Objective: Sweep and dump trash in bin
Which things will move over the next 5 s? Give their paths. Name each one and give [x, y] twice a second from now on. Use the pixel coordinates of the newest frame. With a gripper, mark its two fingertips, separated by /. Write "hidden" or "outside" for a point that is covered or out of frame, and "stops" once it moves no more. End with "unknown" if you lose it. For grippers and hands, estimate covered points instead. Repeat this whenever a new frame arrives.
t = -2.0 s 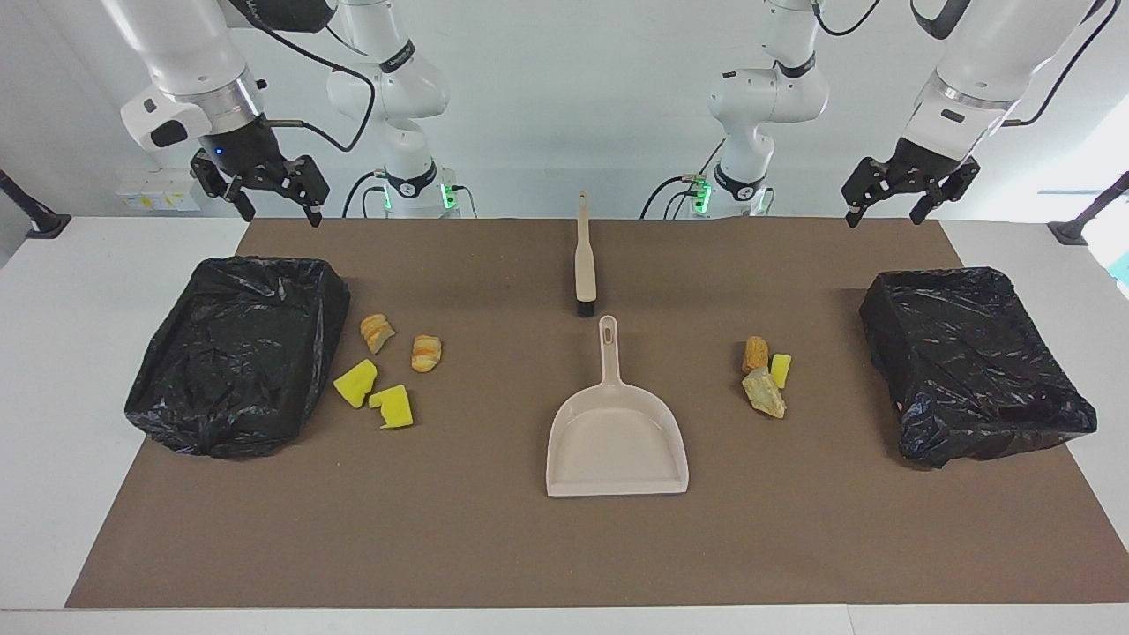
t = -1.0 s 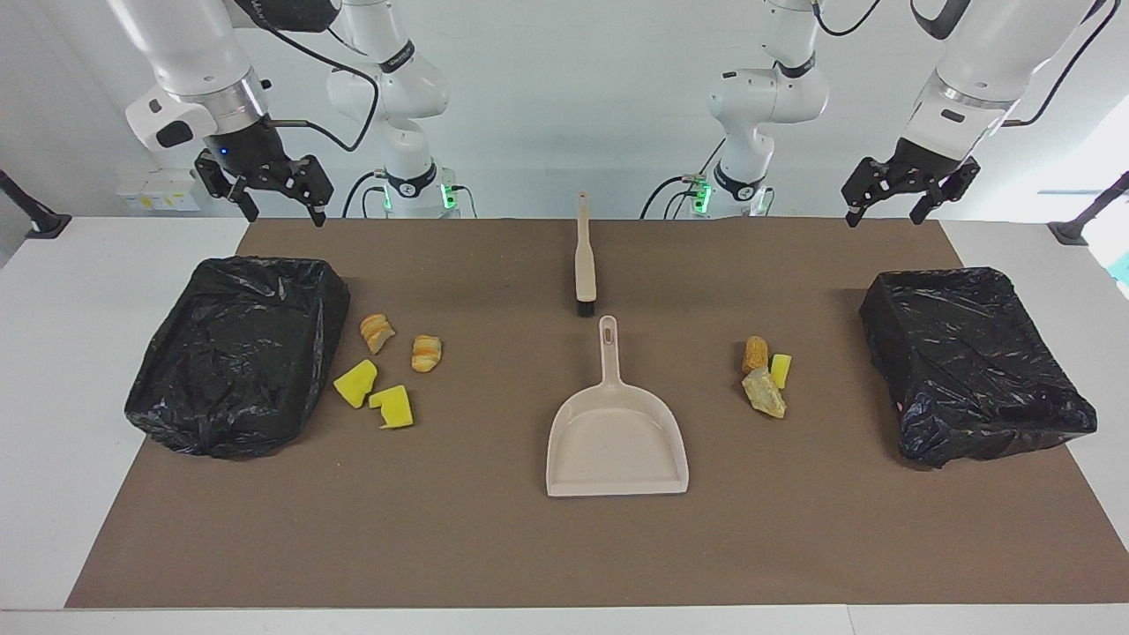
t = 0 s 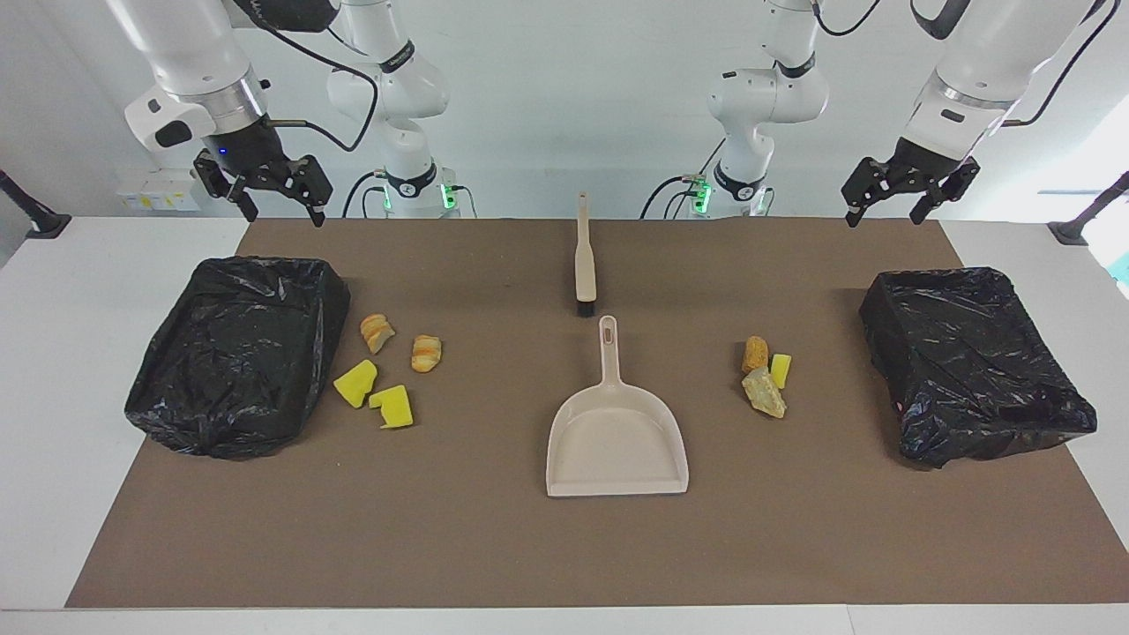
beige dustpan: [616, 432] [616, 432] [616, 432] [616, 432] [616, 432] [616, 432] [616, 432] [616, 432] [612, 433] [592, 434] [553, 432]
robot's left gripper: [857, 222]/[916, 218] [858, 224]/[918, 221] [839, 236]/[899, 235] [802, 284]/[861, 286] [767, 292]/[825, 296] [702, 235]/[752, 241] [665, 203]/[710, 212] [647, 209]/[690, 217] [647, 209]/[690, 218] [640, 212]/[683, 221] [584, 216]/[625, 223]
robot's right gripper: [255, 217]/[317, 222] [276, 234]/[337, 237] [330, 254]/[390, 251] [376, 294]/[434, 288] [442, 330]/[497, 324] [496, 349]/[549, 346] [554, 361]/[606, 360] [587, 361]/[635, 359] [598, 362]/[614, 362] [582, 359]/[599, 358] [508, 358]/[525, 352]

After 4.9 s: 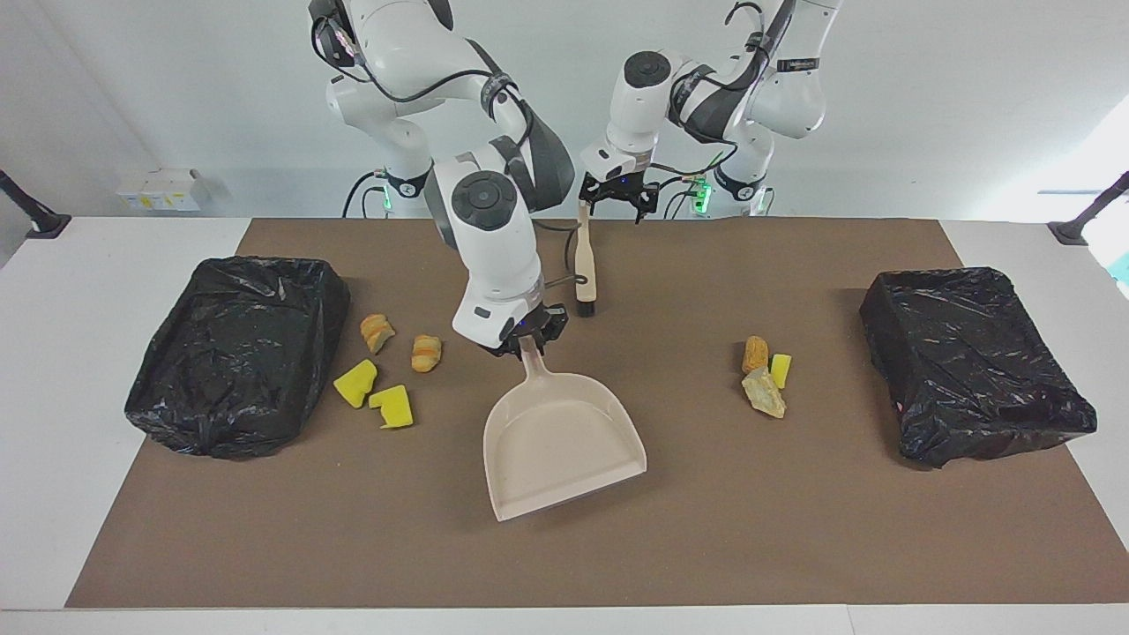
beige dustpan: [559, 436] [531, 420] [532, 392] [531, 373] [533, 368] [536, 363] [539, 363] [547, 362] [560, 356] stops
beige hand brush: [584, 265] [584, 265] [582, 265] [588, 266] [667, 281] [758, 299] [817, 328] [814, 343] [768, 350] [702, 342] [632, 325]
brown oval bread roll: [755, 355] [755, 355] [755, 355] [755, 355] [755, 355] [755, 355] [755, 355] [755, 355] [731, 350] [671, 337] [602, 317]
pale striped bread piece: [764, 393] [764, 393] [764, 393] [764, 393] [764, 393] [764, 393] [764, 393] [764, 393] [750, 399] [710, 399] [672, 391]
yellow and green sponge piece: [780, 370] [780, 370] [780, 370] [780, 370] [780, 370] [780, 370] [780, 370] [780, 370] [750, 372] [681, 365] [604, 351]
robot's left gripper: [594, 214]/[636, 222] [570, 227]/[610, 235] [570, 230]/[595, 234] [584, 230]/[595, 232] [629, 220]/[642, 220] [736, 243]/[750, 242] [820, 284]/[834, 284] [801, 306]/[813, 306] [754, 308]/[766, 307] [687, 307]/[699, 308] [624, 286]/[636, 288]
robot's right gripper: [522, 357]/[540, 352] [469, 361]/[483, 351] [453, 360]/[460, 345] [457, 355]/[463, 340] [464, 346]/[469, 332] [465, 345]/[470, 330] [468, 348]/[473, 334] [476, 350]/[480, 335] [496, 346]/[499, 332] stops

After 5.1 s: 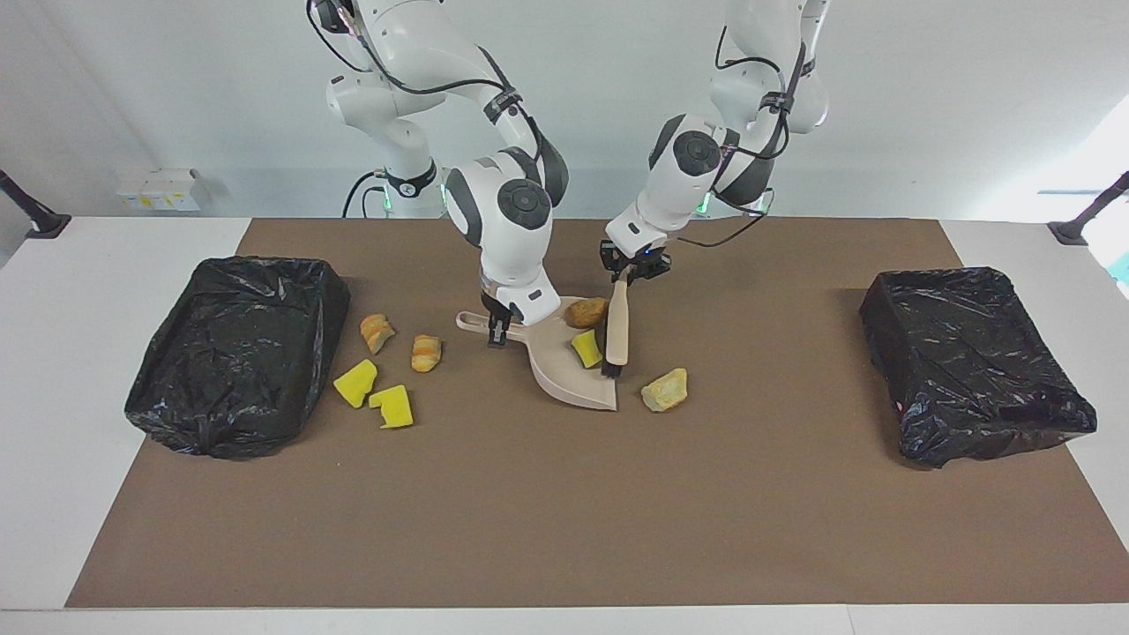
beige dustpan: [563, 349] [563, 349] [563, 349] [563, 349] [563, 349] [563, 349] [563, 349] [543, 349] [527, 349] [546, 348] [552, 346]
beige hand brush: [617, 321] [673, 332] [730, 358] [697, 370] [641, 343] [602, 312] [598, 288] [664, 284] [658, 262] [633, 301] [628, 318]
brown oval bread roll: [587, 312] [587, 313] [587, 314] [587, 314] [586, 314] [585, 314] [589, 314] [564, 314] [548, 314] [563, 312] [569, 311]
pale striped bread piece: [663, 390] [662, 389] [661, 388] [651, 385] [618, 373] [592, 360] [589, 362] [572, 362] [557, 363] [576, 358] [578, 355]
yellow and green sponge piece: [587, 347] [650, 377] [703, 405] [696, 418] [649, 394] [607, 369] [609, 367] [602, 370] [583, 369] [602, 365] [598, 367]
robot's left gripper: [615, 282]/[627, 284] [633, 275]/[646, 277] [720, 309]/[734, 310] [706, 334]/[719, 336] [639, 301]/[651, 305] [611, 268]/[623, 273] [613, 245]/[624, 251] [658, 239]/[671, 241] [649, 218]/[662, 217] [619, 262]/[631, 262] [623, 285]/[635, 286]
robot's right gripper: [496, 343]/[498, 329] [496, 343]/[498, 329] [496, 343]/[498, 329] [496, 343]/[498, 329] [496, 343]/[498, 329] [496, 343]/[498, 329] [495, 343]/[498, 329] [480, 346]/[483, 331] [463, 348]/[464, 333] [481, 351]/[481, 337] [487, 352]/[488, 338]

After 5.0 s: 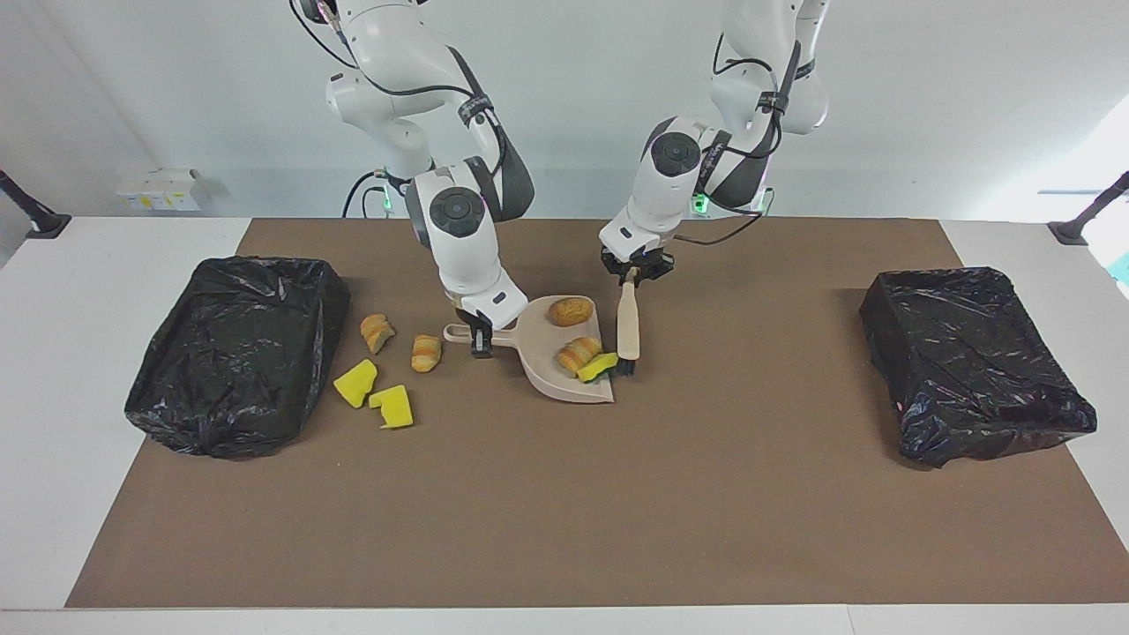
beige hand brush: [628, 319] [595, 302] [609, 274] [622, 241] [621, 247] stops
pale striped bread piece: [579, 355] [547, 335] stops
yellow and green sponge piece: [598, 367] [561, 349] [572, 351] stops
robot's left gripper: [622, 284]/[634, 286] [598, 267]/[610, 270] [613, 238]/[626, 241] [614, 201]/[627, 201] [609, 211]/[621, 210] [606, 216]/[618, 216] stops
robot's right gripper: [487, 352]/[488, 338] [490, 349]/[490, 339] [489, 351]/[489, 338] [487, 357]/[487, 330] [481, 364]/[482, 322] [466, 368]/[469, 327] [460, 371]/[459, 329] [468, 368]/[464, 326] [481, 364]/[473, 323] [486, 363]/[478, 323] [483, 356]/[478, 332]

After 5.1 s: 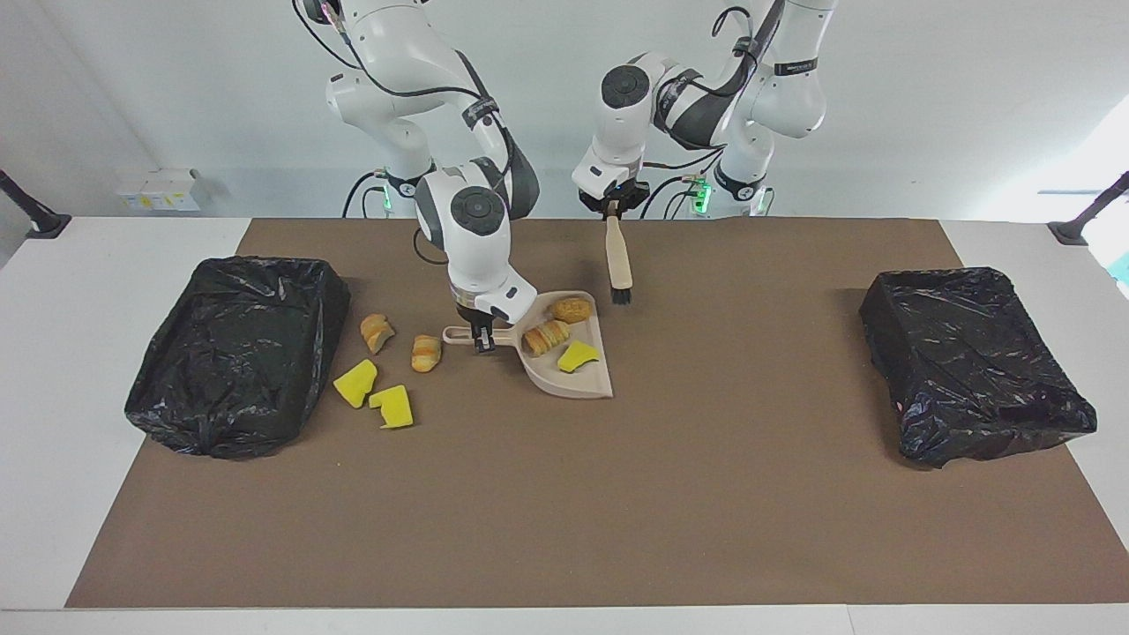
beige dustpan: [552, 344] [552, 335] [549, 337] [530, 354] [529, 361] [540, 361] [541, 358] [532, 356] [534, 353] [519, 355] [480, 355]
beige hand brush: [617, 254] [616, 258] [612, 261] [609, 273] stops
brown oval bread roll: [568, 309] [558, 298] [559, 300] [550, 317] [551, 324] [560, 326] [560, 323] [554, 320] [553, 319] [539, 320] [505, 315]
pale striped bread piece: [547, 337] [542, 326] [542, 328] [526, 343] [527, 349] [537, 350] [537, 348] [531, 346] [530, 343] [515, 345] [476, 341]
yellow and green sponge piece: [579, 355] [572, 346] [570, 349] [552, 367] [550, 375] [561, 375] [561, 373] [554, 370] [554, 367] [539, 367] [496, 366]
robot's left gripper: [605, 219]/[616, 218] [602, 222]/[614, 221] [599, 225]/[611, 225] [595, 240]/[607, 239] stops
robot's right gripper: [482, 353]/[479, 335] [481, 351]/[478, 337] [479, 351]/[477, 337] [461, 358]/[461, 343] [459, 361]/[460, 346] [474, 365]/[474, 350] [475, 362]/[475, 345] [463, 360]/[464, 347] [463, 362]/[463, 340] [453, 357]/[454, 343] [407, 353]/[410, 337]

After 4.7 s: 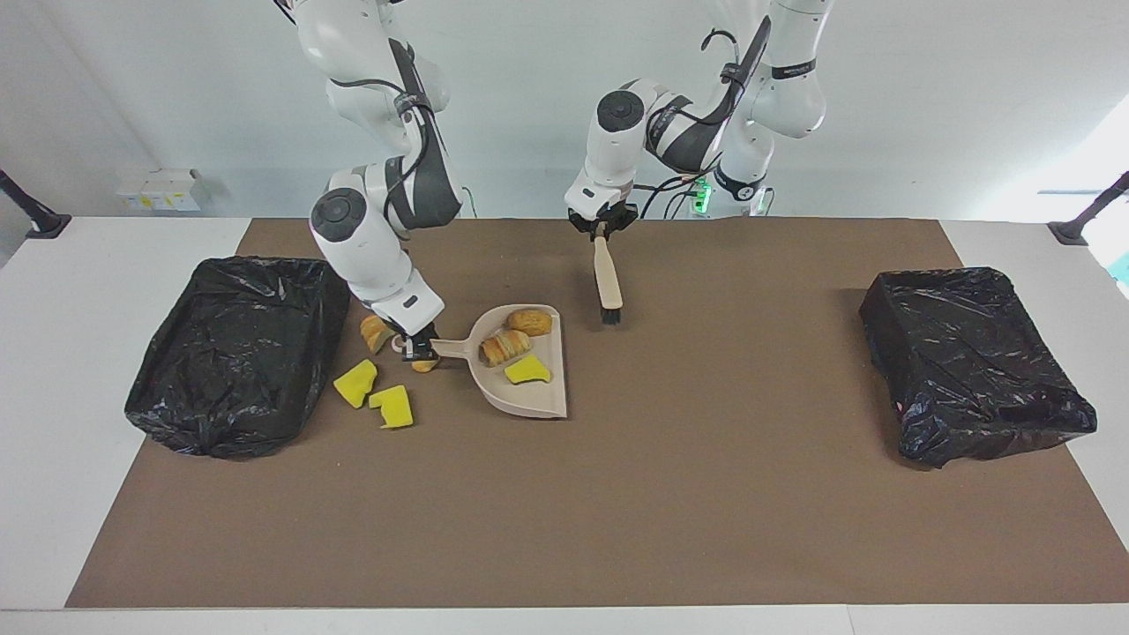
beige dustpan: [508, 358] [452, 351] [314, 342] [235, 321] [189, 314] [180, 311] [171, 287] [155, 268] [207, 291] [257, 330] [336, 359]
brown oval bread roll: [529, 321] [482, 309] [362, 303] [285, 287] [250, 287] [273, 301] [284, 291] [286, 291] hidden hidden hidden
pale striped bread piece: [505, 347] [449, 335] [319, 325] [242, 305] [206, 303] [247, 322] [253, 354] [255, 356] [256, 355] hidden hidden
yellow and green sponge piece: [527, 369] [466, 363] [325, 356] [244, 334] [197, 329] [208, 343] [201, 323] [218, 321] hidden hidden hidden
robot's left gripper: [592, 240]/[603, 239] [586, 237]/[597, 237] [581, 238]/[593, 237] [580, 238]/[592, 238] [578, 244]/[592, 244] [574, 250]/[615, 248] [627, 272]/[672, 268] [719, 275]/[765, 273] [789, 274]/[836, 274] [845, 223]/[900, 224] [850, 189]/[908, 191]
robot's right gripper: [431, 358]/[432, 343] [360, 343]/[365, 327] [221, 317]/[232, 302] [117, 278]/[130, 264] [81, 265]/[95, 250] [81, 253]/[96, 238] [65, 210]/[82, 197] [55, 198]/[71, 183] [113, 222]/[130, 209] [190, 245]/[211, 237] [291, 261]/[313, 257]

